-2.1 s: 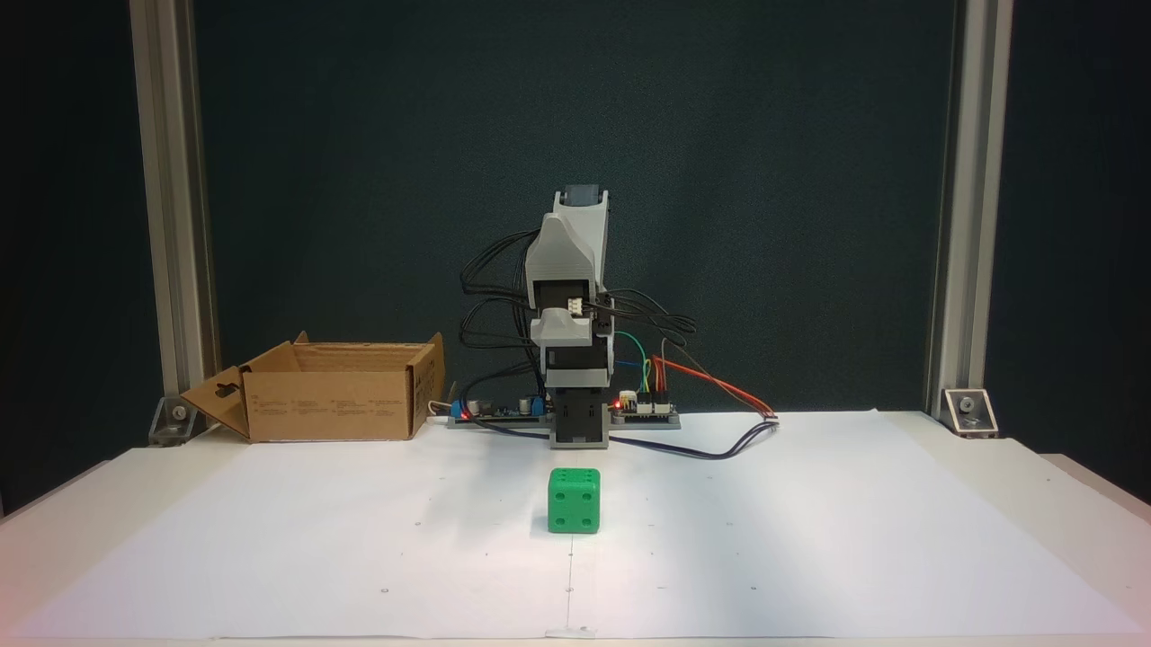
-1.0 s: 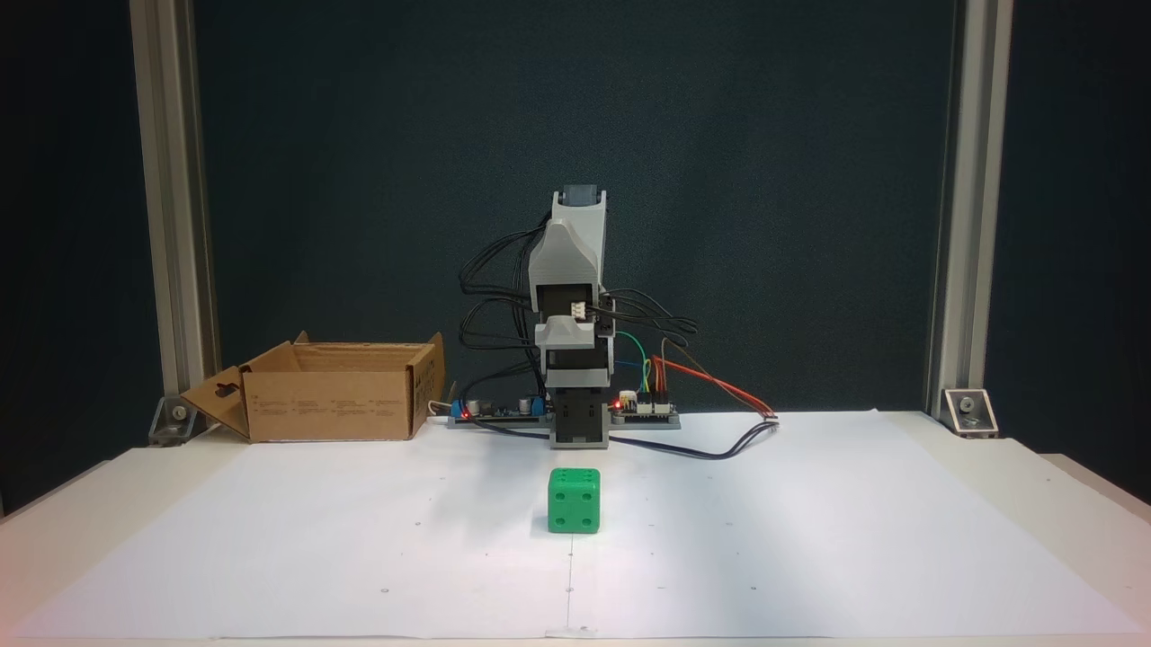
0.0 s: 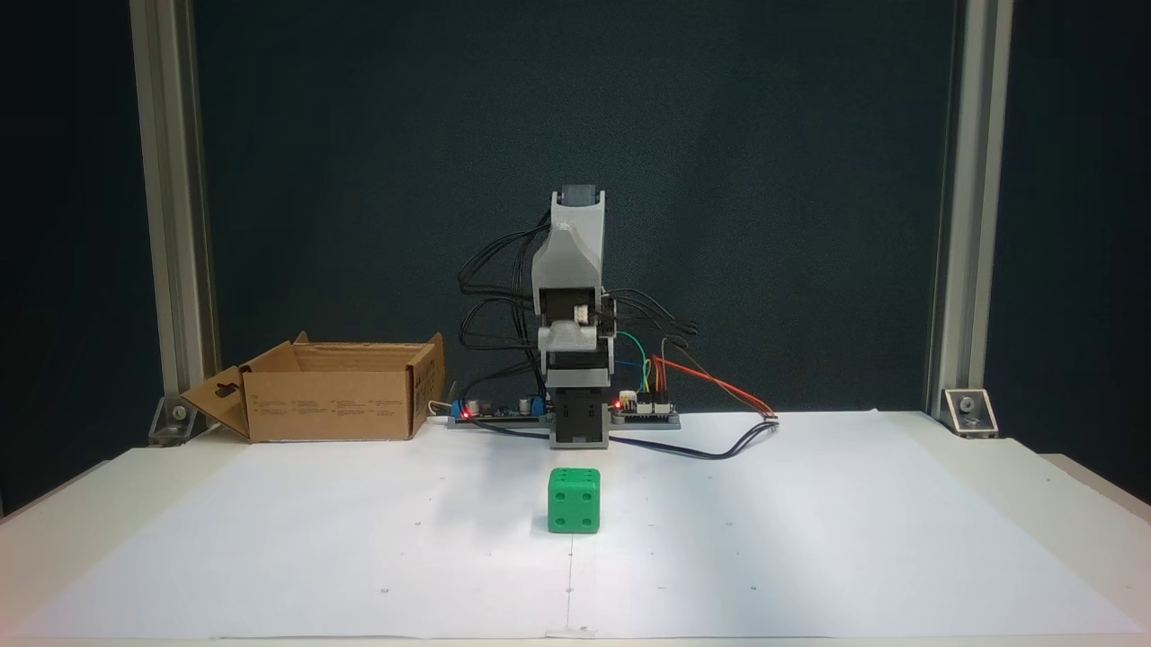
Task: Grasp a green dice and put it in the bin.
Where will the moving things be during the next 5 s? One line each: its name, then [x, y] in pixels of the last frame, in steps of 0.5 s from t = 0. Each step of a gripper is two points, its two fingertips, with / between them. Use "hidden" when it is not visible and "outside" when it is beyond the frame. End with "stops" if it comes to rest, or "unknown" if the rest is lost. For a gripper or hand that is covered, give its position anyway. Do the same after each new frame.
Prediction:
green dice: [574, 501] [574, 501] [574, 501] [574, 501] [574, 501] [574, 501] [574, 501] [574, 501] [574, 501] [574, 501] [574, 473]
gripper: [575, 200]/[573, 266] [550, 257]/[550, 337] [583, 194]/[583, 275] [599, 366]/[596, 378] [597, 409]/[597, 409] [582, 442]/[587, 439] [582, 489]/[586, 481] [581, 498]/[586, 491] [578, 510]/[584, 503] [574, 556]/[580, 541] [577, 559]/[580, 551]

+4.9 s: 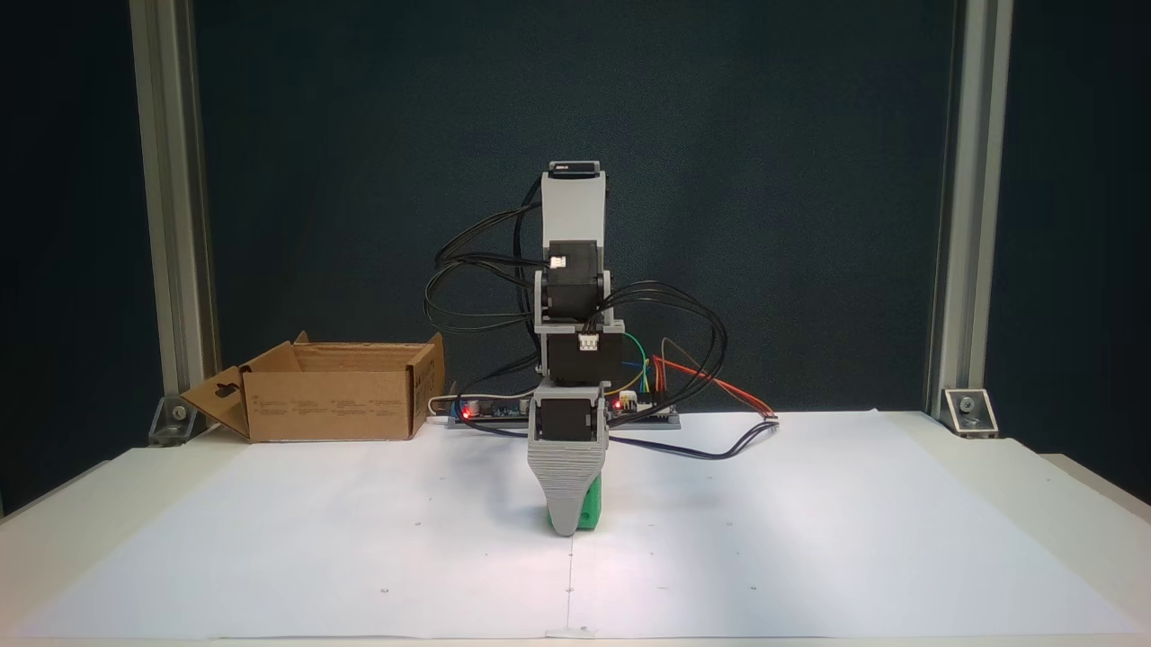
green dice: [574, 498] [574, 376] [455, 284] [334, 297] [338, 363] hidden hidden hidden hidden hidden hidden
gripper: [577, 559]/[580, 551] [576, 428]/[579, 439] [429, 251]/[441, 284] [264, 260]/[285, 281] [285, 344]/[309, 357] [243, 212]/[269, 250] [307, 74]/[328, 156] [608, 284]/[608, 354] [568, 256]/[573, 336] [572, 203]/[575, 278] [573, 207]/[576, 274]

